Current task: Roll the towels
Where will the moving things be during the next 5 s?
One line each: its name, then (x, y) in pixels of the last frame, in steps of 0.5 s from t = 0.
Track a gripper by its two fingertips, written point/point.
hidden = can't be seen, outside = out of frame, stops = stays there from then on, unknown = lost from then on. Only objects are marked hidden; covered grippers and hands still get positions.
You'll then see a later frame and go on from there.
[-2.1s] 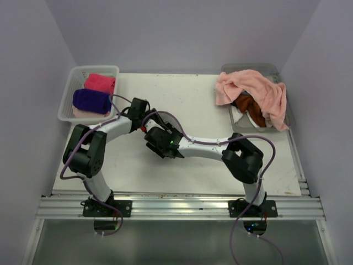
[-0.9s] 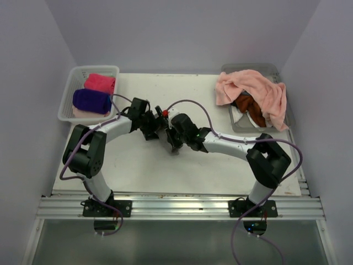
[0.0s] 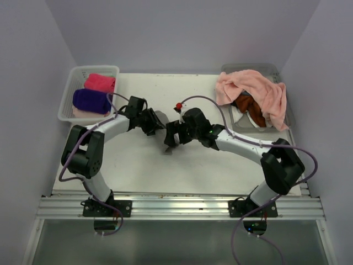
grey rolled towel: (165, 132) (142, 100) (101, 63) (95, 60) (95, 65) (95, 70) (95, 74) (95, 77) stops
hot pink rolled towel: (100, 83) (100, 83) (100, 84) (100, 84) (100, 85) (100, 88) (100, 91) stops
purple rolled towel: (92, 101) (92, 101) (93, 102) (93, 102) (94, 102) (94, 105) (93, 107) stops
pale pink rolled towel: (90, 112) (90, 112) (90, 112) (90, 112) (90, 113) (90, 115) (90, 117) stops
robot's left gripper: (160, 132)/(165, 128) (141, 104)/(144, 99) (100, 65)/(102, 59) (92, 60)/(93, 54) (94, 72)/(95, 65) (92, 78)/(95, 67) (90, 85)/(95, 70) (87, 84)/(93, 69) (90, 81)/(98, 66) (100, 64)/(100, 64) (113, 73)/(113, 73)
robot's right gripper: (165, 142)/(180, 136) (182, 131)/(199, 127) (183, 133)/(200, 129) (181, 135)/(198, 131) (181, 135)/(198, 131) (180, 136)/(197, 131) (180, 135)/(198, 131) (182, 134)/(199, 129) (182, 133)/(200, 129) (182, 134)/(200, 129) (185, 133)/(203, 129)

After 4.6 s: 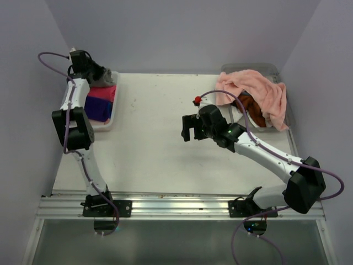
large salmon pink towel: (255, 94) (255, 94) (255, 94) (255, 94) (254, 94) (255, 93) (244, 93) (193, 109) (180, 138) (179, 136) (176, 133)
robot's left gripper: (106, 70)/(106, 69) (111, 69)/(111, 69) (126, 65)/(129, 63) (161, 114)/(172, 111) (168, 124)/(179, 123) (169, 123)/(180, 122) (166, 117)/(179, 115) (138, 102)/(153, 96) (151, 130)/(167, 128) (156, 148)/(156, 148) (131, 134)/(131, 134)
robot's right gripper: (182, 134)/(200, 129) (190, 131)/(208, 128) (225, 106)/(244, 111) (240, 87)/(254, 96) (240, 87)/(241, 87) (252, 68)/(252, 68) (236, 64)/(236, 64) (185, 81)/(194, 80) (222, 122)/(234, 126) (209, 140)/(214, 141) (201, 159)/(201, 159)

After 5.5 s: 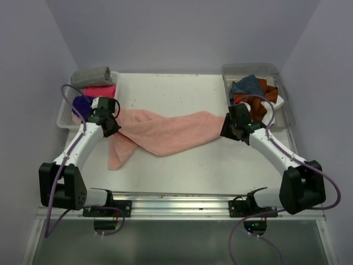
large salmon pink towel: (162, 134) (163, 135) (163, 135) (163, 135) (164, 127) (170, 128) (176, 136) (176, 136) (176, 136) (175, 136) (170, 134)
robot's left gripper: (113, 132)/(113, 132) (127, 133)/(127, 133) (147, 135)/(147, 135) (132, 130)/(132, 130) (131, 117)/(131, 117) (138, 134)/(141, 133) (115, 145)/(129, 140) (106, 172)/(118, 163) (121, 162)/(121, 162) (114, 144)/(114, 144) (103, 152)/(118, 141)
robot's right gripper: (222, 133)/(229, 135) (226, 116)/(229, 117) (209, 119)/(217, 120) (161, 159)/(173, 150) (185, 124)/(185, 124) (212, 127)/(219, 126) (215, 142)/(231, 142) (210, 162)/(225, 163) (210, 173)/(226, 173) (224, 156)/(225, 156) (231, 138)/(232, 138)

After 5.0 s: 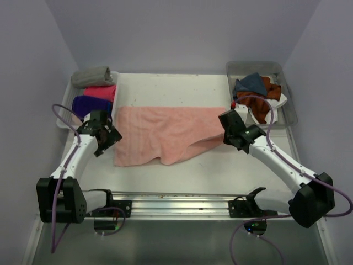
large salmon pink towel: (170, 134) (175, 134) (176, 134) (176, 134) (176, 134) (176, 127) (178, 118) (187, 117) (183, 140) (178, 157) (176, 152)
robot's left gripper: (103, 152)/(118, 141) (111, 170)/(120, 163) (108, 149)/(108, 149) (106, 146)/(106, 146) (106, 146)/(106, 146) (104, 132)/(104, 132) (85, 85)/(85, 85) (61, 81)/(61, 81) (59, 100)/(59, 100) (102, 128)/(102, 128) (103, 123)/(103, 123)
robot's right gripper: (231, 138)/(232, 138) (233, 147)/(245, 149) (228, 157)/(240, 161) (236, 168)/(244, 177) (235, 170)/(238, 173) (243, 147)/(243, 147) (280, 93)/(280, 93) (318, 106)/(318, 106) (316, 124)/(316, 124) (256, 123)/(256, 123) (250, 117)/(250, 117)

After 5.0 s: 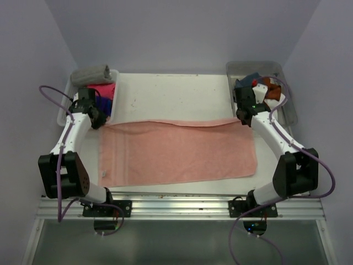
large salmon pink towel: (176, 152) (177, 158) (178, 162) (178, 164) (178, 166) (178, 168) (178, 168) (177, 164) (177, 157) stops
robot's left gripper: (103, 123)/(103, 123) (101, 137)/(101, 137) (99, 151)/(99, 151) (99, 162)/(99, 162) (96, 165)/(96, 165) (94, 170)/(95, 169) (101, 157)/(109, 151) (120, 159)/(128, 154) (121, 143)/(129, 138) (103, 153)/(112, 146) (103, 166)/(110, 160)
robot's right gripper: (249, 117)/(249, 117) (259, 142)/(259, 142) (263, 157)/(263, 157) (262, 166)/(262, 166) (263, 171)/(263, 171) (263, 171)/(264, 173) (244, 160)/(248, 163) (236, 158)/(238, 159) (233, 147)/(235, 148) (229, 138)/(233, 140) (228, 140)/(232, 142)

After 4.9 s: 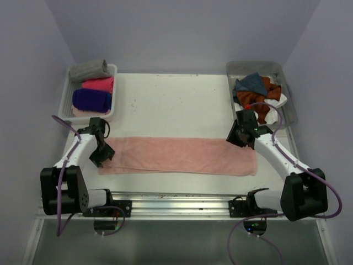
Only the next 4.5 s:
robot's left gripper: (102, 166)/(110, 160) (107, 161)/(107, 161) (101, 162)/(108, 156) (105, 157)/(105, 157) (105, 152)/(105, 152) (107, 150)/(107, 150) (107, 148)/(107, 148) (106, 143)/(106, 143) (106, 139)/(106, 139) (103, 121)/(103, 121)
robot's right gripper: (228, 140)/(232, 142) (228, 142)/(232, 143) (228, 142)/(232, 144) (229, 143)/(234, 145) (243, 164)/(246, 167) (244, 173)/(249, 177) (243, 169)/(248, 174) (246, 170)/(246, 170) (248, 161)/(248, 161) (248, 134)/(248, 134)

